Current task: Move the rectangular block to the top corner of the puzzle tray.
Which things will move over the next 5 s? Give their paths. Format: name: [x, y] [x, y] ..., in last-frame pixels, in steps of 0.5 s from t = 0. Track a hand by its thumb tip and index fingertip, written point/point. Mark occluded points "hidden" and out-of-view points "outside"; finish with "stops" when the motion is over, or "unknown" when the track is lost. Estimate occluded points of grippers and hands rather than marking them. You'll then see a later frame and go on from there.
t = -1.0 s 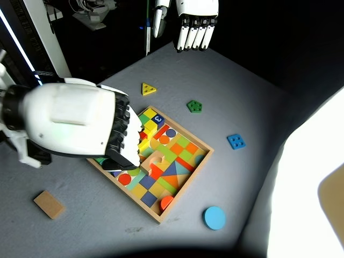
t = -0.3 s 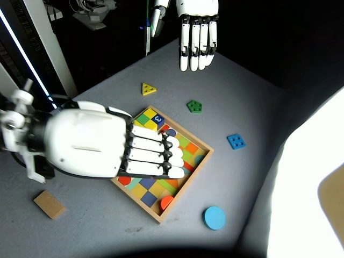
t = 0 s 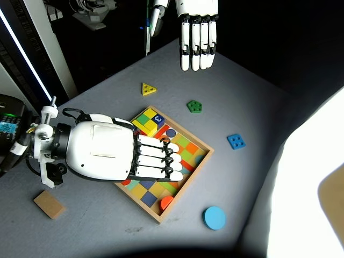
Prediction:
wooden block with semicircular notch: hidden hidden [152, 163] [152, 163] [152, 163] hidden hidden [159, 193] hidden hidden hidden
left robot hand: [141, 132]/[178, 148] [140, 144]/[163, 159] [142, 150]/[164, 156] [145, 156]/[166, 155] [146, 157]/[166, 154] [145, 159]/[166, 159] [146, 172]/[168, 176] [147, 183]/[168, 190] [149, 181]/[170, 189] [151, 172]/[174, 182] [145, 171]/[167, 183]

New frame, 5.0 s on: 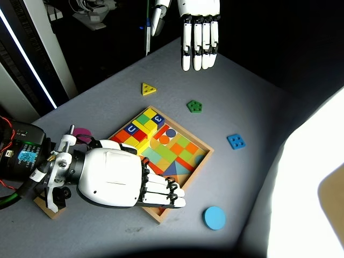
left robot hand: [145, 171]/[167, 183] [142, 173]/[164, 183] [145, 178]/[166, 187] [148, 181]/[169, 190] [148, 180]/[170, 190] [145, 182]/[167, 190] [148, 184]/[170, 194] [149, 182]/[173, 195] [150, 173]/[178, 192] [149, 146]/[179, 170] [147, 121]/[174, 146]

